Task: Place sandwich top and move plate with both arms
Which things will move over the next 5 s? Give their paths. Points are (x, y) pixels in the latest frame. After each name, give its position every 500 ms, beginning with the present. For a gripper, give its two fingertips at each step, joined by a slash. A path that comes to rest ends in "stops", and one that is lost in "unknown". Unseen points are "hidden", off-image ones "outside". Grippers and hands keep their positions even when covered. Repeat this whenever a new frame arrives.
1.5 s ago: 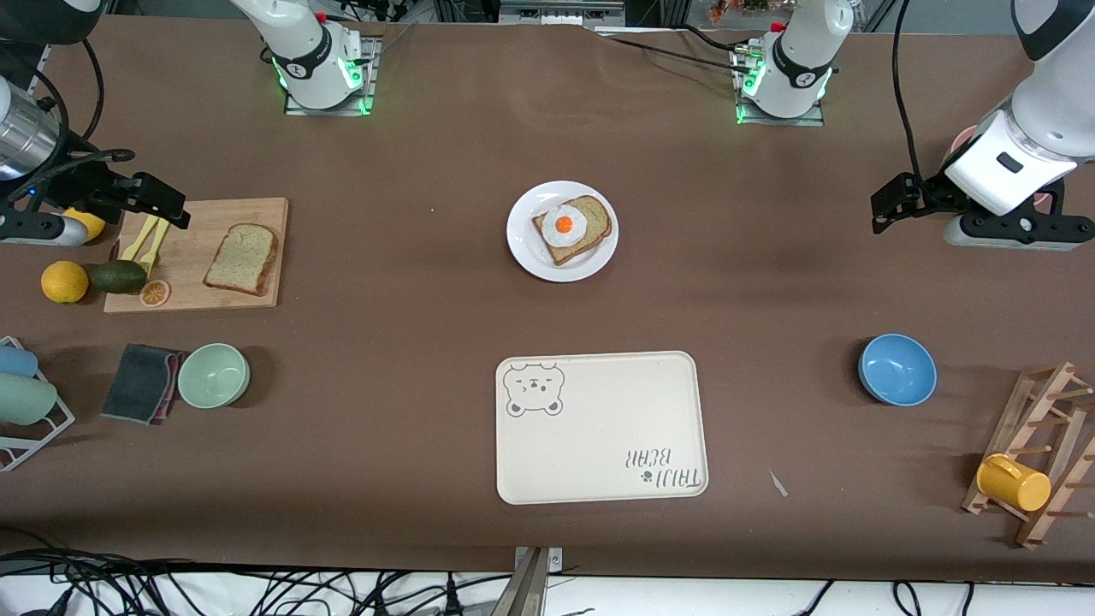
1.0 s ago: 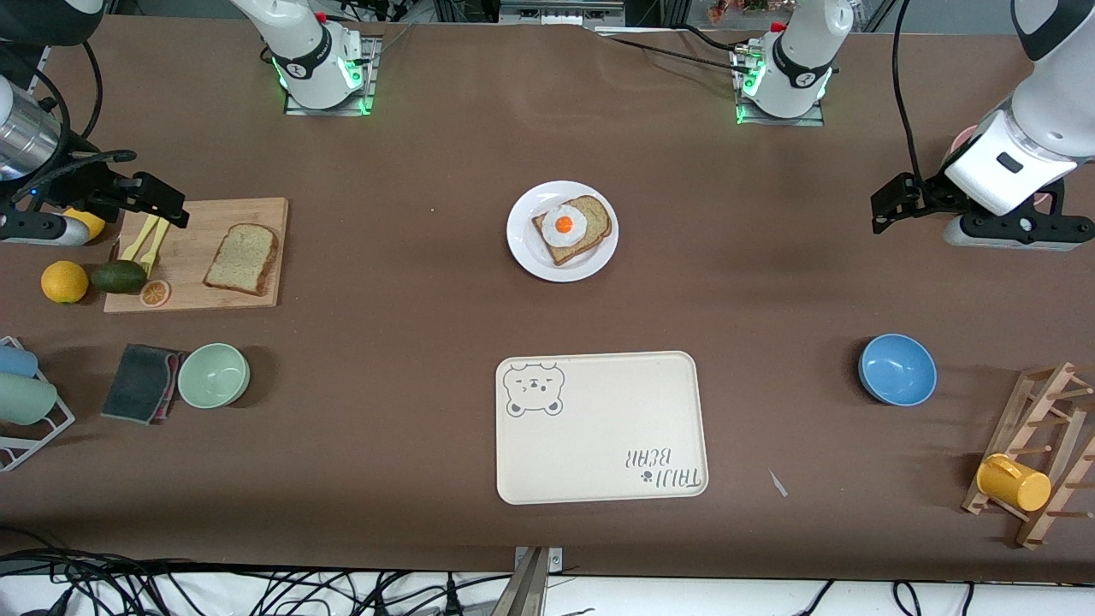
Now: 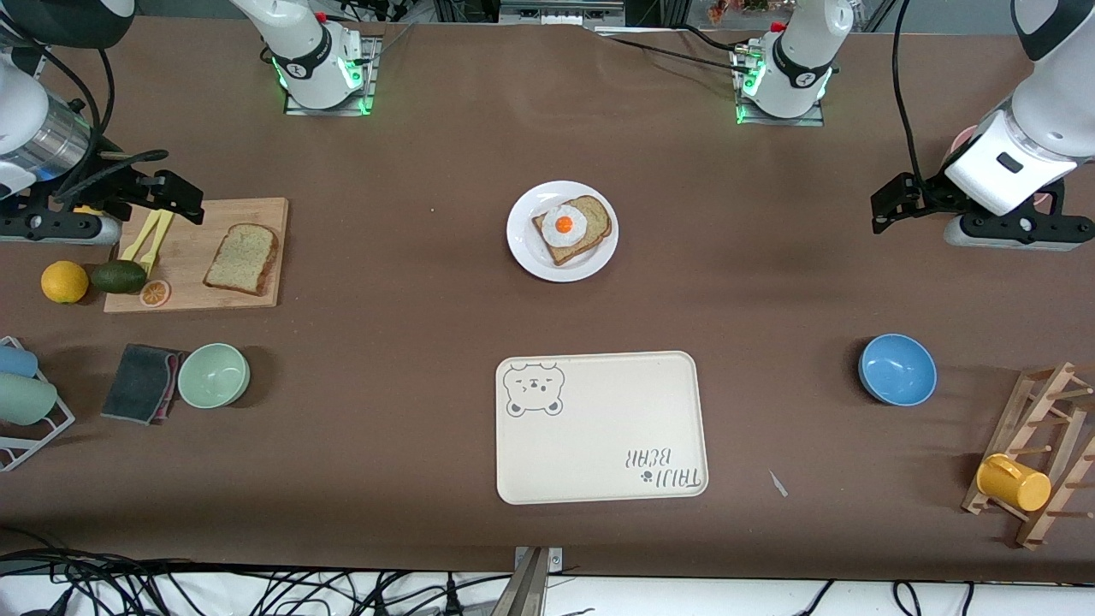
plain bread slice: (241, 258) (241, 258) (241, 258) (241, 258) (241, 258) (241, 258) (241, 258) (250, 258) (271, 255) (356, 250) (494, 229)
robot's right gripper: (131, 215)/(197, 218) (151, 214)/(213, 216) (210, 260)/(264, 260) (227, 259)/(277, 265) (239, 257)/(278, 268) (250, 258)/(280, 267) (255, 260)/(268, 264) (265, 254)/(269, 255) (282, 238)/(286, 239) (371, 228)/(376, 228) (515, 209)/(520, 209)

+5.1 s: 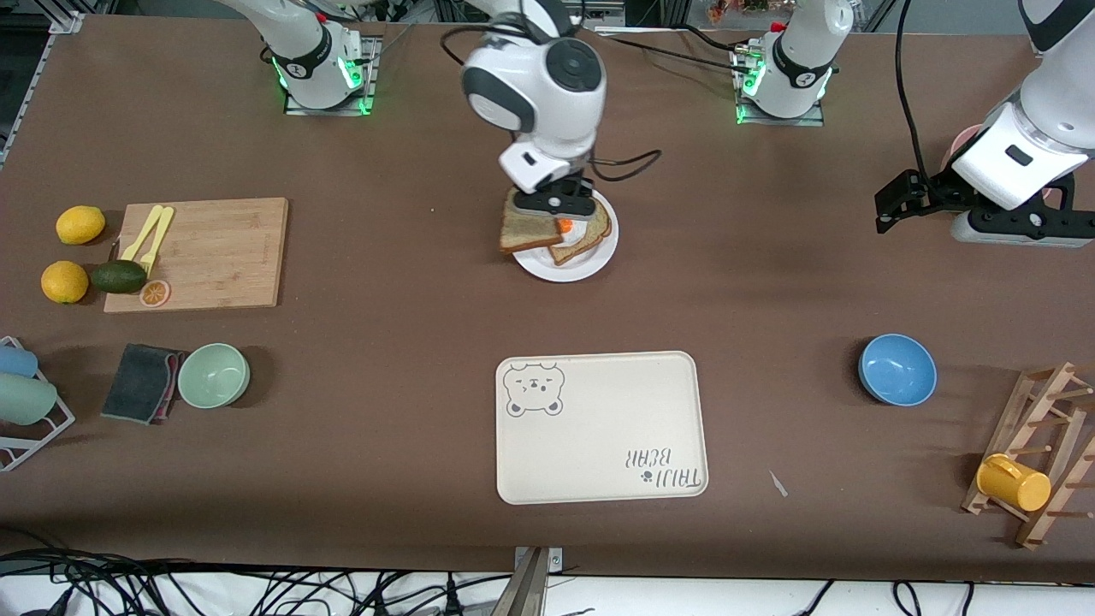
plain bread slice: (532, 222) (547, 228) stops
robot's left gripper: (880, 227)/(948, 232) (879, 226)/(947, 231) (864, 220)/(930, 226) (838, 215)/(901, 223) (743, 215)/(793, 229) (657, 234)/(695, 248) (639, 256)/(666, 273) (619, 253)/(635, 268) (599, 251)/(613, 264) (592, 249)/(601, 259) (594, 250)/(596, 253)
robot's right gripper: (545, 209)/(550, 210) (571, 224)/(575, 225) (560, 226)/(587, 231) (506, 237)/(556, 257) (349, 265)/(404, 287) (217, 261)/(279, 269) (139, 213)/(201, 219) (107, 202)/(169, 210) (105, 212)/(168, 221) (97, 212)/(161, 222) (108, 222)/(171, 231)

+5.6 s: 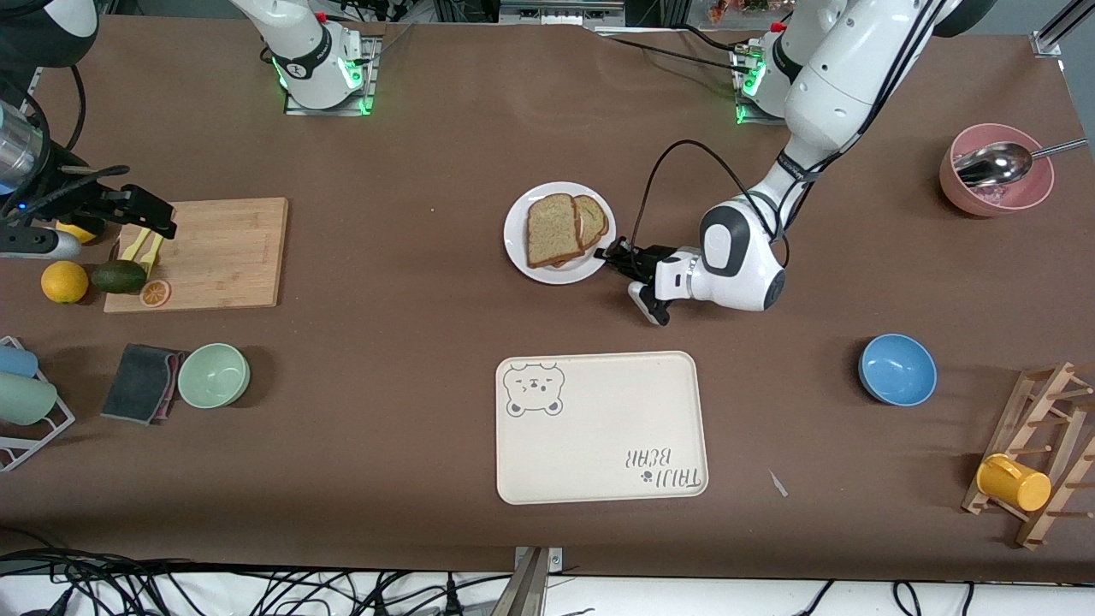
plain bread slice: (553, 231) (575, 265) (591, 304) (604, 372) (612, 405) (608, 412) (618, 423) stops
white round plate: (559, 233) (579, 266) (592, 305) (604, 369) (611, 401) (608, 408) (619, 418) stops
bread slice with fried egg: (568, 229) (590, 260) (606, 296) (615, 356) (620, 387) (617, 395) (626, 406) stops
robot's left gripper: (595, 253)/(596, 255) (616, 271)/(616, 272) (641, 323)/(642, 325) (655, 380)/(655, 380) (662, 411)/(662, 411) (656, 409)/(657, 410) (666, 418)/(667, 419) (666, 420)/(669, 421) (667, 422)/(679, 428) (677, 414)/(693, 425) (706, 396)/(727, 411)
robot's right gripper: (104, 229)/(170, 232) (91, 231)/(159, 231) (93, 232)/(160, 231) (92, 233)/(160, 231) (92, 233)/(160, 231) (91, 234)/(159, 232) (86, 236)/(155, 234) (85, 237)/(154, 235) (89, 237)/(158, 235) (92, 239)/(160, 237) (77, 252)/(147, 250)

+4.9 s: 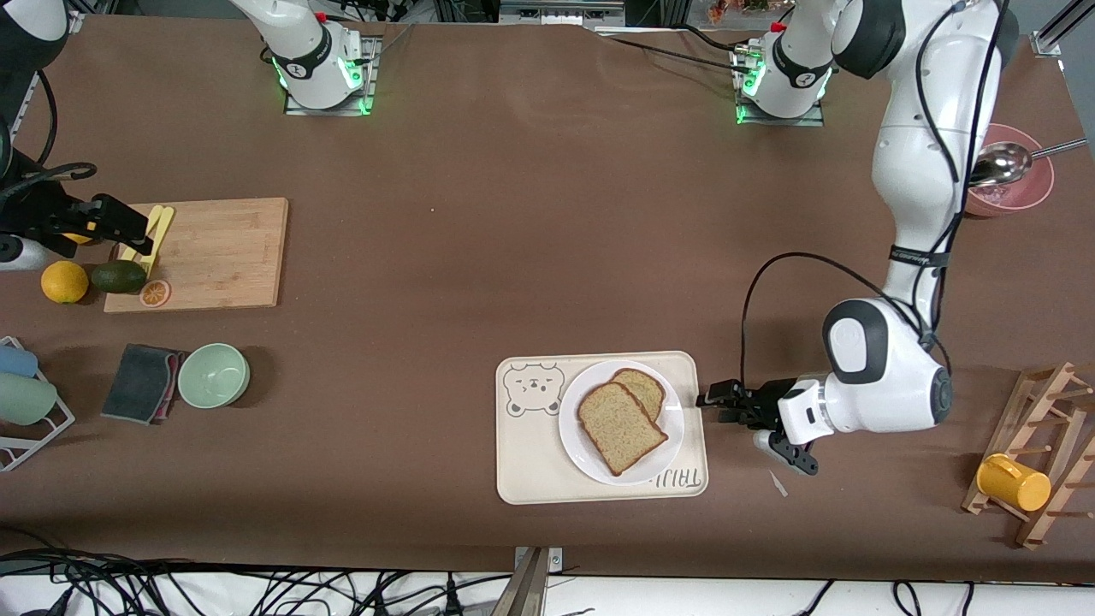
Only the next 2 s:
robot's left gripper: (698, 400)/(719, 414) (758, 363)/(786, 382) (800, 291)/(837, 310) (840, 251)/(906, 272) (878, 222)/(946, 231)

